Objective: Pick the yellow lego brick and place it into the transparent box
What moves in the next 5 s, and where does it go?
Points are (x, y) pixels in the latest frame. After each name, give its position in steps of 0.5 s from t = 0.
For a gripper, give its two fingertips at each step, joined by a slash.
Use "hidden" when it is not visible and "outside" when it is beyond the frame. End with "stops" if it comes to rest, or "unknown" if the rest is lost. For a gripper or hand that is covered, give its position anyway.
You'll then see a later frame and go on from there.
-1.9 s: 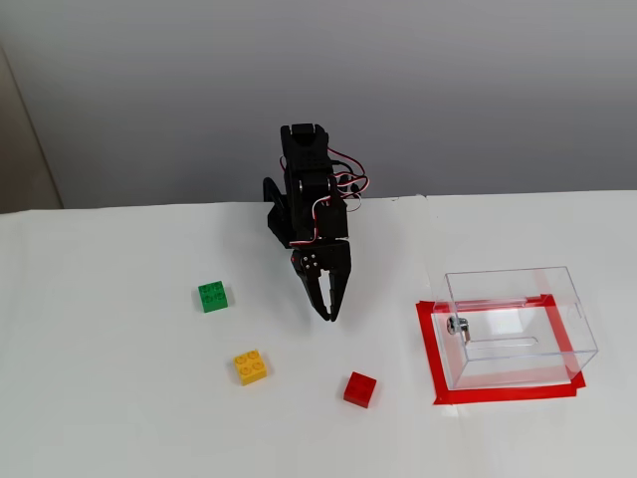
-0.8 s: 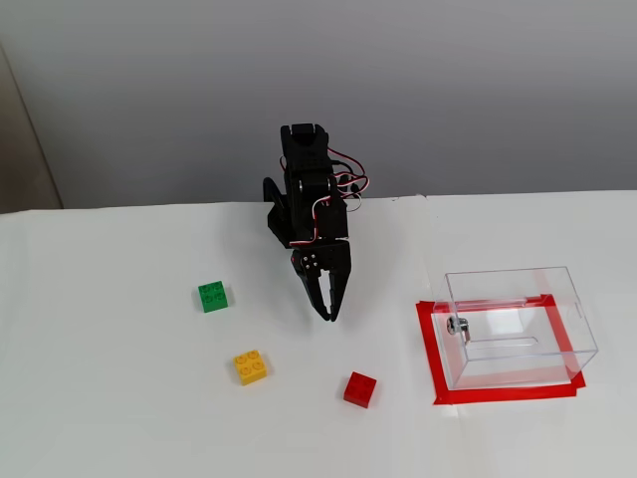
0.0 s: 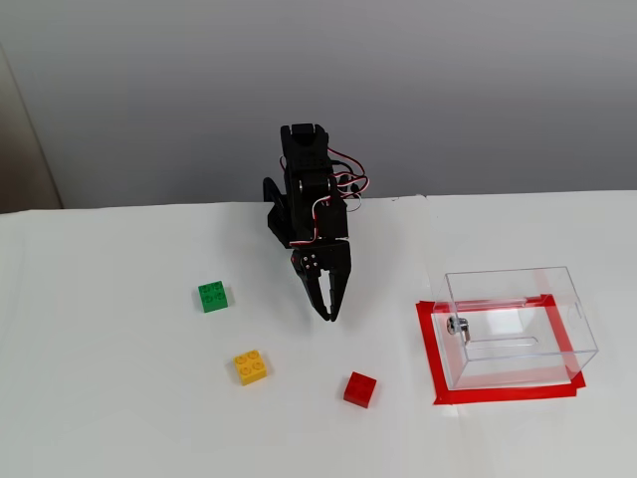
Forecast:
black robot gripper: (327, 320)/(333, 321) (327, 320)/(333, 321) (327, 319)/(333, 320) (326, 319)/(332, 320) (320, 299)/(326, 300) (228, 277)/(272, 292) (186, 290)/(243, 309) (200, 341)/(256, 336) (198, 349)/(254, 342) (198, 355)/(255, 348) (186, 354)/(260, 349)

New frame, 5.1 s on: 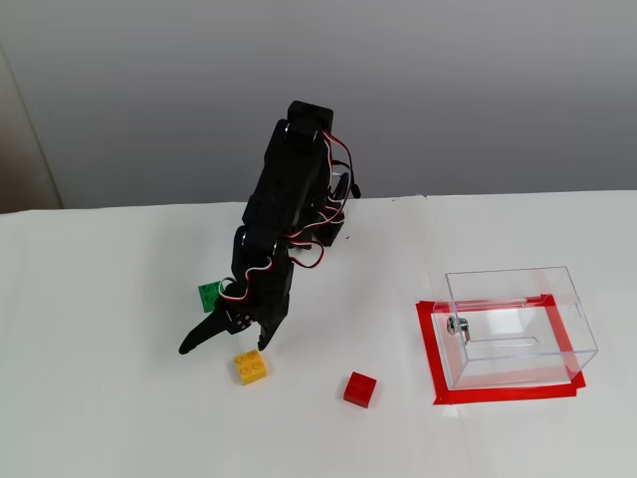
yellow lego brick: (250, 367) (247, 367) (244, 368) (244, 368) (249, 368) (284, 356) (366, 323) (451, 282) (503, 285) (507, 315) (501, 348)
black robot gripper: (182, 353)/(261, 350) (182, 365)/(260, 358) (183, 374)/(261, 362) (206, 376)/(261, 362) (229, 374)/(262, 362) (265, 363)/(293, 350) (347, 338)/(367, 318) (441, 302)/(449, 282) (496, 305)/(499, 285) (506, 312)/(507, 289) (509, 318)/(507, 289)

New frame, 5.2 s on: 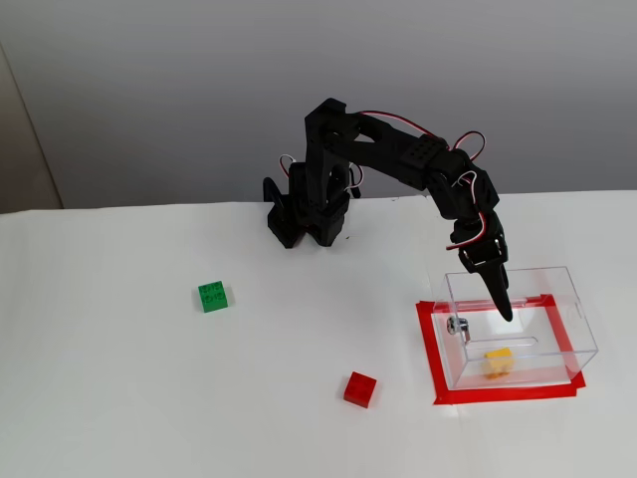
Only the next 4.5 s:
black robot gripper: (510, 321)/(507, 290) (457, 307)/(458, 290) (388, 297)/(393, 295) (321, 312)/(327, 312) (334, 319)/(340, 319) (332, 319)/(338, 320) (329, 320)/(335, 321) stops

